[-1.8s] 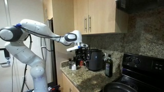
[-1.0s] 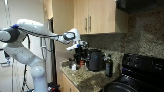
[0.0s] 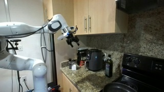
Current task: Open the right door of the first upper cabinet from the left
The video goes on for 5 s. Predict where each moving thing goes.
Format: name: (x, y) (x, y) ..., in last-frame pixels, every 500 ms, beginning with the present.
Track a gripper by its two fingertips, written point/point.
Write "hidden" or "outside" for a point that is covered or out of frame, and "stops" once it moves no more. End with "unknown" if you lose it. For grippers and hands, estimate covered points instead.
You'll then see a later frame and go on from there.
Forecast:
gripper: (79, 45)/(73, 47) (77, 39)/(72, 41) (80, 29)/(75, 30) (82, 26)/(77, 27) (87, 25)/(82, 26) (88, 23)/(84, 24) (89, 23)/(85, 24) (91, 23)/(86, 24) (92, 24)/(89, 24) (90, 24)/(90, 24) (90, 24)/(89, 24)

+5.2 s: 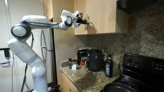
wooden cabinet door with metal handle: (101, 16) (99, 16) (96, 16) stops
gripper: (88, 23)/(88, 24) (84, 22)/(84, 22) (80, 19)/(80, 20) (77, 24)/(77, 25) (66, 56)/(68, 53) (61, 56)/(63, 52) (64, 46)/(63, 44) (62, 25)/(61, 24) (64, 23)/(63, 23) (75, 12)/(74, 9) (79, 9)/(78, 6)

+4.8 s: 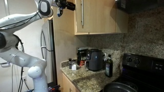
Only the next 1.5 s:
wooden cabinet door with metal handle: (96, 16) (96, 16) (98, 16) (101, 15)
gripper: (79, 9)/(78, 6) (83, 9)/(82, 6) (89, 6)/(88, 0) (95, 6)/outside

